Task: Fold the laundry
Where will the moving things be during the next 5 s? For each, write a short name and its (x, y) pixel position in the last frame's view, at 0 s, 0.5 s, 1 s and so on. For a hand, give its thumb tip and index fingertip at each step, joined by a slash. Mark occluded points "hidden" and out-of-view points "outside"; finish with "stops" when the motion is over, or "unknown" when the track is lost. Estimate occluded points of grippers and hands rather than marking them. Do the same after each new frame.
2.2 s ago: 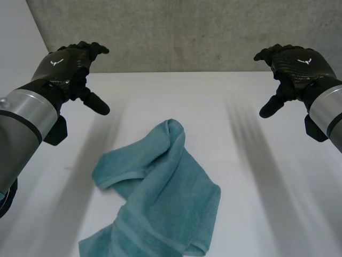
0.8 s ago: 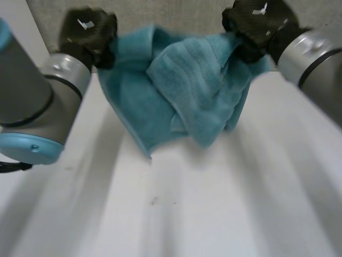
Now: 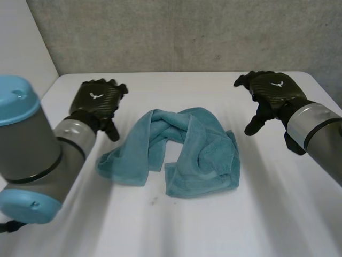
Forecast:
teal towel: (176, 153) (176, 152) (175, 152) (183, 148) (187, 123) (187, 95) (187, 67) (175, 115) (168, 143) (167, 143) (160, 140)
left robot hand: (115, 139)/(126, 90) (132, 140)/(140, 102) (122, 138)/(128, 109) (103, 125)/(108, 96) (108, 102)/(112, 77) (118, 73)/(123, 52) (128, 44)/(133, 28) (131, 118)/(143, 90) (135, 160)/(147, 126) (140, 153)/(143, 123) (119, 145)/(122, 126)
right robot hand: (248, 133)/(235, 85) (214, 151)/(213, 109) (197, 154)/(202, 124) (222, 130)/(216, 110) (236, 100)/(224, 80) (240, 70)/(228, 51) (243, 41)/(231, 21) (232, 117)/(214, 86) (222, 164)/(205, 125) (212, 169)/(208, 124) (227, 137)/(222, 113)

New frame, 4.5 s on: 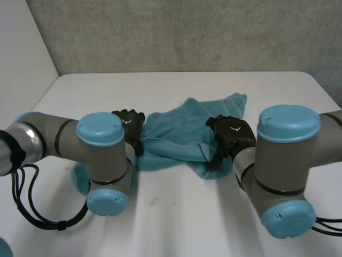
teal towel: (167, 143) (160, 140) (166, 111) (179, 64) (185, 105) (188, 138) (189, 142) (187, 142) (177, 136) (190, 135) (196, 109)
left robot hand: (140, 153)/(143, 123) (119, 145)/(122, 126) (104, 106)/(109, 91) (95, 48)/(100, 31) (98, 114)/(105, 98) (103, 135)/(110, 121) (96, 132)/(104, 118) (91, 134)/(98, 119) (95, 145)/(103, 131) (94, 157)/(102, 143) (82, 103)/(90, 87)
right robot hand: (212, 169)/(208, 124) (227, 137)/(222, 113) (243, 88)/(237, 72) (261, 28)/(252, 11) (247, 125)/(230, 102) (252, 153)/(244, 115) (255, 181)/(253, 145) (244, 193)/(236, 167) (261, 162)/(252, 140) (290, 134)/(277, 110) (310, 84)/(298, 62)

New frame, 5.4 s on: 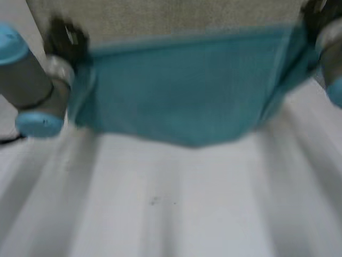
teal towel: (187, 86) (185, 106) (184, 123) (187, 122) (187, 127) (188, 153) (187, 140) (187, 133) (187, 133) (187, 133) (228, 138)
left robot hand: (82, 66)/(88, 52) (85, 110)/(92, 96) (86, 145)/(95, 131) (82, 145)/(91, 130) (74, 160)/(84, 143) (50, 194)/(66, 173) (80, 128)/(88, 110) (91, 116)/(100, 81) (80, 124)/(90, 78) (80, 142)/(89, 97) (77, 144)/(86, 98)
right robot hand: (313, 44)/(304, 24) (293, 106)/(285, 85) (278, 156)/(273, 136) (287, 155)/(282, 144) (304, 160)/(296, 147) (330, 180)/(315, 163) (284, 126)/(274, 110) (274, 115)/(266, 91) (298, 131)/(285, 96) (305, 146)/(297, 130) outside

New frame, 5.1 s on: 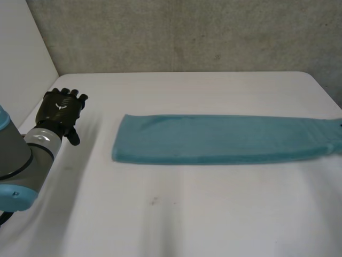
teal towel: (238, 139) (206, 137) (184, 139) (183, 140) (178, 141) (175, 142) (175, 142) (175, 142) (180, 138) (193, 127) (206, 116)
left robot hand: (76, 143)/(85, 97) (72, 140)/(80, 92) (101, 140)/(112, 93) (136, 139)/(149, 94) (116, 138)/(125, 91) (124, 137)/(130, 90) (150, 142)/(158, 96) (120, 128)/(125, 75) (81, 95)/(82, 30) (84, 90)/(83, 23) (87, 84)/(84, 15)
right robot hand: outside (215, 111)/(200, 91) (181, 156)/(165, 133) (233, 160)/(220, 133) (182, 159)/(166, 137) (168, 150)/(151, 121) (197, 134)/(184, 93) (234, 112)/(227, 65) (278, 86)/(277, 28) (275, 87)/(275, 28) (273, 87)/(273, 28)
human hand: outside outside outside outside outside outside outside outside (242, 116)/(231, 113) (235, 103)/(219, 98) (228, 91)/(207, 84)

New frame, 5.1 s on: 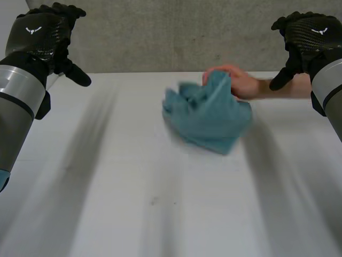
teal towel: (208, 114) (203, 148) (174, 179) (151, 176) (147, 174) (145, 172) (148, 167) (158, 161) (162, 152) (177, 72) (181, 87)
left robot hand: (88, 83)/(84, 14) (89, 83)/(86, 13) (91, 83)/(88, 13) (91, 83)/(89, 14) (85, 153)/(86, 93) (83, 202)/(84, 152) (93, 215)/(92, 169) (106, 199)/(107, 165) (77, 145)/(84, 122) outside (96, 119)/(103, 104)
right robot hand: (273, 87)/(273, 28) (271, 89)/(268, 30) (273, 92)/(265, 33) (271, 94)/(262, 36) (254, 147)/(231, 101) (236, 169)/(214, 141) (236, 158)/(225, 140) (259, 142)/(249, 123) (302, 118)/(289, 102) outside (287, 115)/(277, 99)
human hand: (227, 88)/(205, 81) (252, 147)/(238, 154) (198, 156)/(183, 149) outside outside outside outside outside outside outside outside

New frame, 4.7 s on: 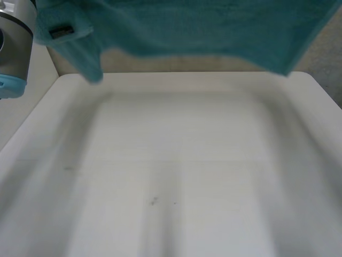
teal towel: (187, 21) (178, 113) (174, 130) (177, 132) (181, 136) (186, 156) (187, 161) (187, 161) (185, 160) (185, 160) (185, 153)
left robot hand: outside (98, 127)/(107, 107) (107, 161)/(126, 122) (113, 168)/(126, 135) (73, 165)/(85, 145) (72, 155)/(83, 140) (87, 147)/(99, 131) (87, 150)/(100, 134) (86, 153)/(99, 137) (86, 158)/(98, 143) (73, 171)/(85, 152)
right robot hand: outside (287, 119)/(277, 103) (291, 136)/(283, 120) (311, 140)/(303, 124) (332, 153)/(315, 134) (334, 155)/(310, 132) (282, 163)/(270, 124) (247, 218)/(231, 172) (240, 196)/(235, 170) (265, 200)/(256, 176) (310, 175)/(299, 153)

